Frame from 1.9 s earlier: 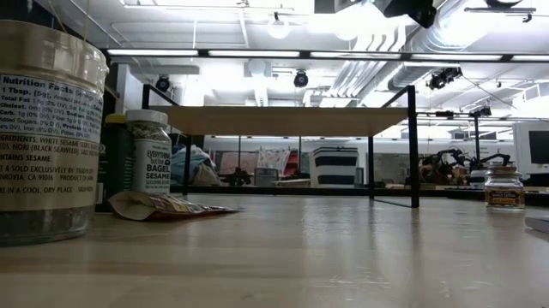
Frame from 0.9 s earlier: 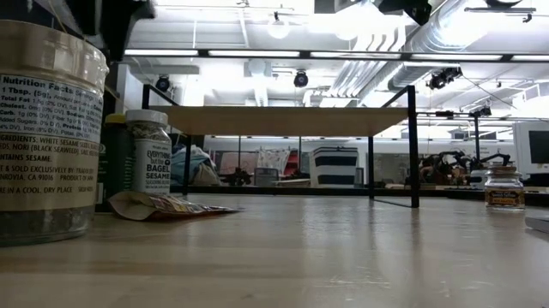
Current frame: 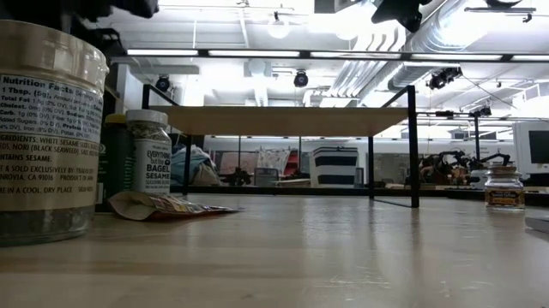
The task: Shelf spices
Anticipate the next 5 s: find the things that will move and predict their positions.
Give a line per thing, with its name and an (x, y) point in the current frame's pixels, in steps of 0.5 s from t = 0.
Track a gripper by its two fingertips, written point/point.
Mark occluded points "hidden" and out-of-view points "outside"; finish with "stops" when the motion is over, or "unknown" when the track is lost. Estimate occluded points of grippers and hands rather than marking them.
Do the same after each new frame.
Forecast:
dark spice jar with yellow lid: (117, 160) (117, 160) (117, 160) (117, 158) (117, 155) (117, 153) (158, 114) (208, 65) (213, 67) (191, 79) (185, 82)
robot's left gripper: (90, 99)/(59, 78) (126, 103)/(98, 93) (142, 115)/(104, 108) (149, 135)/(109, 130) (149, 144)/(109, 139) (141, 143)/(110, 137) (134, 26)/(109, 1) (202, 38)/(202, 32) (207, 59)/(219, 51) (186, 71)/(202, 67) (177, 75)/(194, 72)

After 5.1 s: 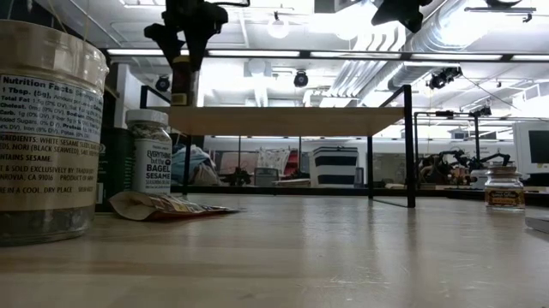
furikake jar with beige label: (33, 133) (33, 133) (33, 133) (33, 133) (33, 133) (30, 132) (19, 130) stops
robot's left gripper: (178, 75)/(195, 71) (189, 56)/(206, 49) outside outside outside outside (51, 58)/outside (100, 20)/outside (112, 41)/outside (99, 19)/outside outside
robot's right gripper: (370, 25)/(370, 25) (370, 25)/(370, 25) (370, 21)/(370, 21) outside outside/(357, 13) outside/(356, 15) outside/(356, 15) outside/(357, 15) outside/(355, 15) outside/(353, 19) outside/(349, 23)

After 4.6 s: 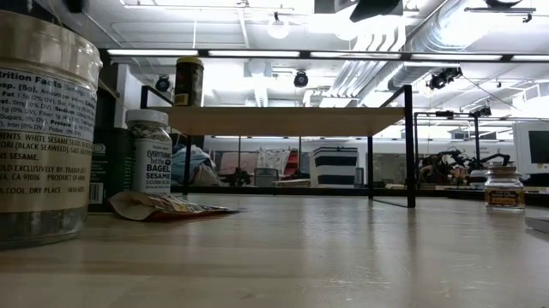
furikake jar with beige label: (21, 130) (21, 130) (21, 130) (21, 130) (21, 130) (25, 56) (192, 16) (231, 41) (227, 79) stops
robot's left gripper: (79, 13)/outside outside (85, 65)/outside (55, 111)/outside (87, 112)/outside (57, 92)/outside outside (221, 47)/(234, 36) (229, 75)/(241, 69) (227, 70)/(242, 62) (224, 66)/(239, 60)
robot's right gripper: outside/(352, 21) outside/(349, 23) outside/(350, 24) outside/(350, 24) outside/(349, 24) outside/(350, 24) outside/(375, 18) outside/(384, 13) stops

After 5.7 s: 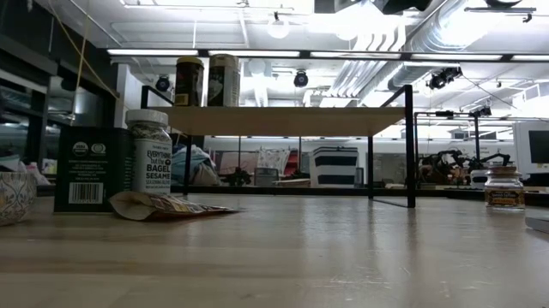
bagel seasoning jar with white lid: (148, 159) (148, 159) (148, 159) (148, 159) (148, 159) (148, 159) (148, 159) (145, 157) (210, 37) (251, 17) (260, 60)
robot's left gripper: outside outside (136, 20)/outside (149, 73)/(185, 67) (140, 93)/(179, 81) (140, 121)/(179, 110) (130, 144)/(168, 139) (124, 156)/(155, 157) (187, 49)/(205, 30) (240, 18)/(252, 5) (252, 61)/(261, 55)
robot's right gripper: outside/(385, 12) outside/(386, 9) outside/(385, 11) outside/(384, 12) outside/(383, 12) outside/(379, 15) outside/(374, 17) outside/(372, 14) outside/(374, 16) outside/(375, 3) outside/(376, 3)

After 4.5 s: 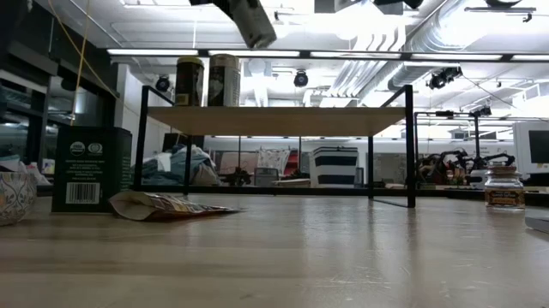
bagel seasoning jar with white lid: (251, 17) (260, 60) (257, 81) stops
robot's left gripper: (240, 18)/(252, 5) (252, 61)/(261, 55) (252, 70)/(260, 63) (259, 60)/(267, 54) outside outside (103, 5)/outside (102, 94)/(73, 77) (113, 120)/(81, 104) (117, 159)/(92, 153) (176, 78)/(169, 66)
robot's right gripper: outside/(375, 3) outside/(376, 3) outside outside outside outside outside outside outside/(321, 0) outside/(322, 0) outside

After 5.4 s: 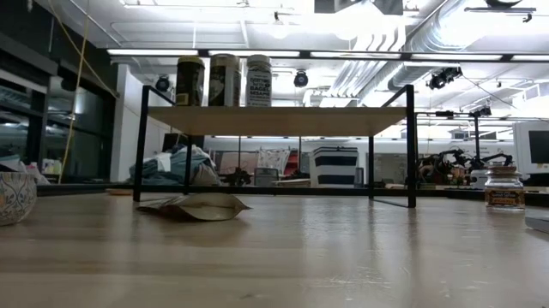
dark green spice tin: hidden (289, 0) (313, 0) (314, 0) (308, 1) (301, 3) (312, 58) (306, 77) (305, 88) stops
robot's right gripper: outside outside outside outside outside/(313, 1) outside/(290, 7) (295, 60)/(301, 67) (290, 85)/(298, 93) (288, 86)/(300, 95) (309, 56)/(317, 65) (331, 88)/(332, 88)

